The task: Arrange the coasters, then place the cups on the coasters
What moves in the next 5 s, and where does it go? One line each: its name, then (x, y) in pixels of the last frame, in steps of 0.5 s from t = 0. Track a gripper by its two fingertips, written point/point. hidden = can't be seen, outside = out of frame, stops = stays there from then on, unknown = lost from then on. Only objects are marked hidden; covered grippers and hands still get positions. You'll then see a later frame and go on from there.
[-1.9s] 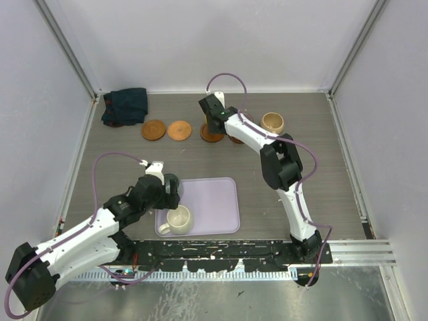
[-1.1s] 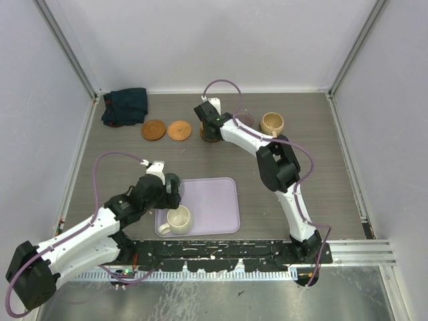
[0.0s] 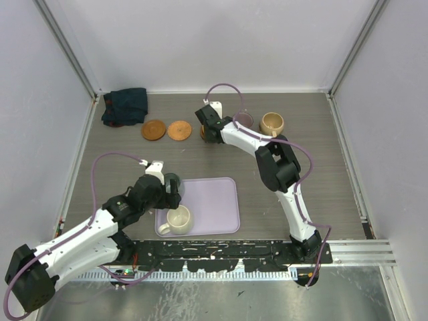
grey-green mug: (174, 185) (174, 185) (174, 185) (174, 185) (174, 185) (174, 185) (174, 185) (176, 185) (181, 177) (184, 153) (179, 135)
robot's left gripper: (160, 195)/(180, 197) (160, 196)/(180, 198) (160, 196)/(180, 198) (160, 196)/(181, 198) (161, 197)/(180, 199) (160, 199)/(177, 200) (165, 200)/(175, 201) (169, 202)/(172, 202) (174, 190)/(177, 191) (175, 163)/(178, 164) (172, 144)/(175, 144)
robot's right gripper: (210, 140)/(213, 140) (206, 141)/(213, 141) (205, 141)/(214, 141) (206, 143)/(215, 142) (207, 147)/(216, 146) (211, 149)/(221, 147) (220, 153)/(230, 152) (223, 159)/(233, 158) (232, 165)/(240, 165) (246, 168)/(252, 168) (260, 164)/(267, 164)

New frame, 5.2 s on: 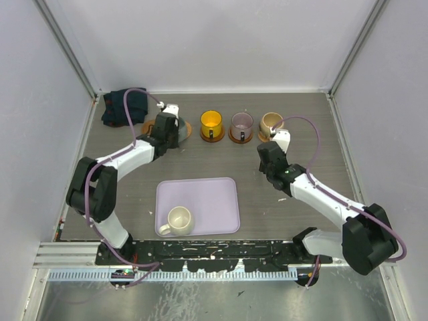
robot's left gripper: (172, 139)/(175, 139) (174, 134)/(177, 134) (174, 133)/(177, 134) (174, 132)/(177, 132) (174, 132)/(177, 132) (174, 132)/(177, 132) (174, 133)/(177, 133) (174, 134)/(177, 134) (172, 133)/(180, 133) (170, 130)/(182, 130) (156, 130)/(179, 131)
robot's right gripper: (265, 162)/(272, 163) (263, 166)/(269, 166) (262, 166)/(268, 166) (260, 167)/(266, 167) (259, 167)/(265, 167) (258, 167)/(264, 167) stops

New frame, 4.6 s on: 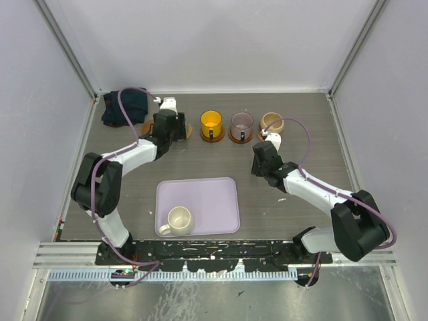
cream white mug: (179, 221) (179, 221) (179, 221) (179, 221) (179, 221) (180, 220) (181, 218) (180, 213) (179, 206) (177, 189) (163, 163)
robot's left gripper: (168, 129)/(182, 129) (155, 139)/(179, 142) (155, 182)/(178, 188) (158, 209)/(179, 219) (154, 219)/(177, 230) (154, 225)/(172, 232) (162, 226)/(176, 231) (170, 227)/(175, 229) (170, 223)/(173, 224) (173, 201)/(175, 202) (153, 176)/(156, 177)
robot's right gripper: (255, 167)/(261, 167) (254, 166)/(262, 167) (249, 161)/(261, 162) (245, 163)/(256, 164) (243, 162)/(253, 163) (242, 164)/(252, 165) (242, 167)/(251, 167) (242, 169)/(251, 170) (242, 169)/(250, 170) (240, 168)/(248, 168) (227, 171)/(235, 170)

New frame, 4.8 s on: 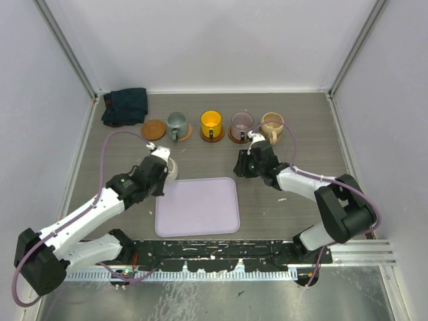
cream white mug: (166, 170) (157, 147) (149, 124) stops
robot's left gripper: (158, 184)/(161, 185) (151, 156)/(154, 156) (146, 137)/(149, 136) (147, 133)/(150, 133) (148, 137)/(151, 137) (148, 135)/(150, 135) (148, 133)/(151, 133) (149, 134)/(151, 134) (148, 134)/(151, 134) (141, 134)/(156, 134) (139, 133)/(155, 133)
robot's right gripper: (234, 170)/(242, 170) (221, 167)/(229, 165) (210, 169)/(217, 166) (211, 172)/(217, 169) (215, 175)/(221, 172) stops

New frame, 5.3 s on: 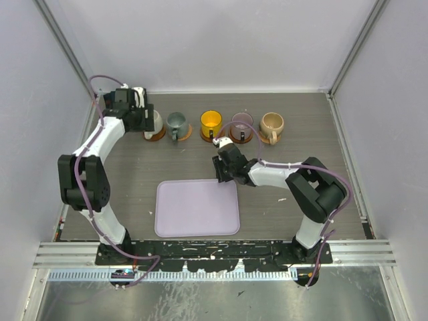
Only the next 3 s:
robot's left gripper: (135, 129)/(153, 128) (130, 137)/(149, 135) (144, 151)/(163, 152) (133, 157)/(155, 156) (120, 168)/(145, 162) (108, 181)/(132, 168) (102, 182)/(123, 164)
robot's right gripper: (217, 176)/(224, 174) (222, 178)/(230, 175) (237, 149)/(249, 147) (290, 144)/(304, 149) (305, 144)/(320, 151) (304, 145)/(319, 153) (302, 146)/(317, 154)

